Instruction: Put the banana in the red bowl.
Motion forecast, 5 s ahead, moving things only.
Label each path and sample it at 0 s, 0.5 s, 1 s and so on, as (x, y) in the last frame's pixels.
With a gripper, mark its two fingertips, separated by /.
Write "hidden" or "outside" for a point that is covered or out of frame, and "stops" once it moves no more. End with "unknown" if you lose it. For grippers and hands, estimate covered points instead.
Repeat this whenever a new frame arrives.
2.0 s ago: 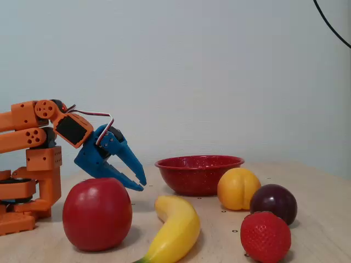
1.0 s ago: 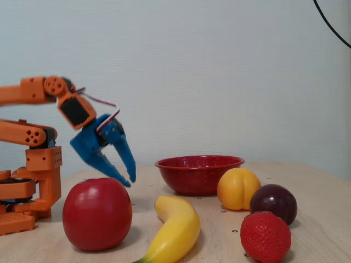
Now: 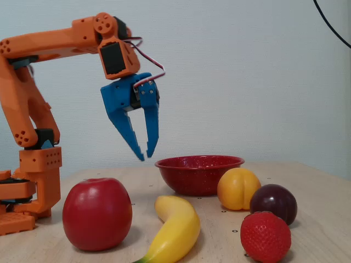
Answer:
yellow banana: (175, 230) (175, 230) (175, 230) (175, 230) (175, 230) (175, 230) (175, 230) (175, 230) (175, 230) (173, 230) (163, 229)
blue robot gripper: (143, 161)/(149, 157) (145, 182)/(178, 173) (147, 203)/(206, 188) (148, 220)/(229, 201) (145, 220)/(230, 201) (147, 225)/(232, 205) (150, 233)/(235, 211) (151, 238)/(232, 218) (155, 238)/(229, 222) (155, 237)/(212, 231) (151, 233)/(195, 235)

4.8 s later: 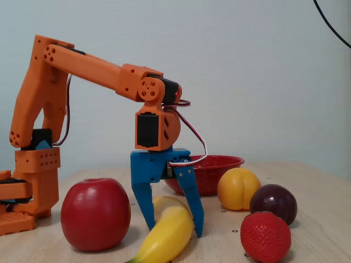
yellow banana: (168, 231) (155, 227) (175, 174) (194, 123) (193, 126) (189, 149) (192, 156) (190, 159) (193, 160) stops
blue robot gripper: (154, 236)/(200, 237) (147, 230)/(187, 233) (171, 179)/(211, 178) (193, 133)/(224, 124) (193, 138)/(216, 127) (187, 161)/(208, 153) (194, 152)/(205, 146) (198, 136)/(202, 131) (170, 148)/(174, 142) (164, 158)/(167, 152) (159, 168)/(161, 161)

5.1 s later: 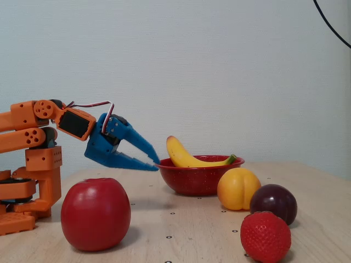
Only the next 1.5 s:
blue robot gripper: (157, 170)/(160, 163) (148, 183)/(150, 177) (143, 190)/(145, 185) (143, 190)/(145, 185)

